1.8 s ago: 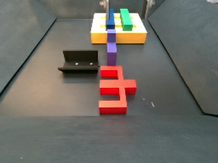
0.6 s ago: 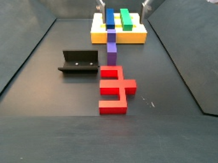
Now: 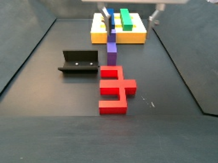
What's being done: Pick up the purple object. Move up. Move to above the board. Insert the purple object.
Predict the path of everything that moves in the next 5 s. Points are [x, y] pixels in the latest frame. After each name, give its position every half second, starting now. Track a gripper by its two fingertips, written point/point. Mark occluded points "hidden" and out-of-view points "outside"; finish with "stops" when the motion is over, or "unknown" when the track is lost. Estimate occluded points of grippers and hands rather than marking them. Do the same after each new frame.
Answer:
gripper: [109, 32]/[144, 35] [97, 24]/[127, 30] [91, 16]/[114, 22] [95, 15]/[113, 23] [96, 12]/[104, 21] [100, 12]/[101, 20] [103, 26]/[104, 35] [107, 31]/[106, 40] [110, 32]/[110, 42] [109, 34]/[110, 40] [110, 35]/[111, 40]

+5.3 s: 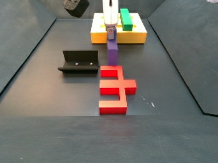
purple three-pronged block: [112, 46] [112, 40] [111, 35] hidden hidden hidden hidden hidden hidden hidden hidden
gripper: [110, 33]/[110, 38] [109, 33]/[110, 38] [108, 24]/[108, 29] outside outside outside outside outside outside outside outside

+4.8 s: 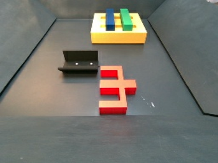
purple three-pronged block: hidden hidden [116, 1] [116, 1] [117, 3] [117, 3] [117, 5] [118, 7] [118, 7] stops
gripper: outside outside outside outside outside outside outside outside outside stops

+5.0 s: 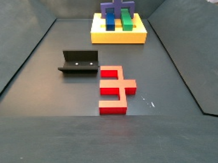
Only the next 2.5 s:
gripper: [113, 1]/[120, 1] [112, 1]/[120, 1] [112, 1]/[120, 1] [112, 1]/[120, 1] [112, 5]/[120, 5] [112, 6]/[120, 6]

